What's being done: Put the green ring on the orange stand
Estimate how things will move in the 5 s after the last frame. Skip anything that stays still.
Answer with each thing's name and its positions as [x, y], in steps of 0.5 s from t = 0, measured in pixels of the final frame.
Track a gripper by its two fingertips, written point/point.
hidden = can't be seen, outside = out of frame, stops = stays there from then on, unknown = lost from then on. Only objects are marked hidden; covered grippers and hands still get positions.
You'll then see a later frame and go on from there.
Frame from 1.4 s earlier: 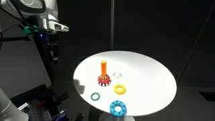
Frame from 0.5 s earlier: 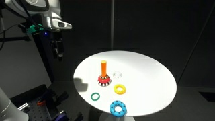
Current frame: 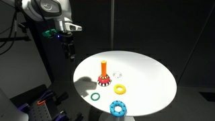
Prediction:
gripper: [72, 62]/[67, 60] [81, 66]/[76, 63] [87, 71]/[83, 66] [87, 77]/[83, 70] [87, 78]/[84, 70] [87, 81]/[84, 73] [91, 87]/[88, 79] [94, 92]/[90, 83] [95, 96]/[92, 87] [96, 99]/[93, 90] [96, 101]/[93, 92]

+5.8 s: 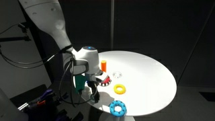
green ring: [95, 97] [97, 94] [99, 88] [100, 81] [101, 74] [102, 68] [103, 62] [104, 59] stops
gripper: [96, 102]/[93, 93] [98, 99]/[96, 92] [100, 92]/[98, 85] [101, 84]/[99, 78] [102, 78]/[100, 72] [104, 72]/[102, 66] [105, 66]/[102, 60] [106, 62]/[103, 57] stops

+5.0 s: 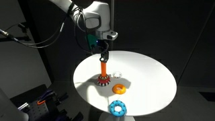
green ring: [104, 59] [103, 59] [103, 60] [104, 60] [103, 61] [103, 61] [104, 61] [104, 61] [103, 61] [103, 61] [104, 65]

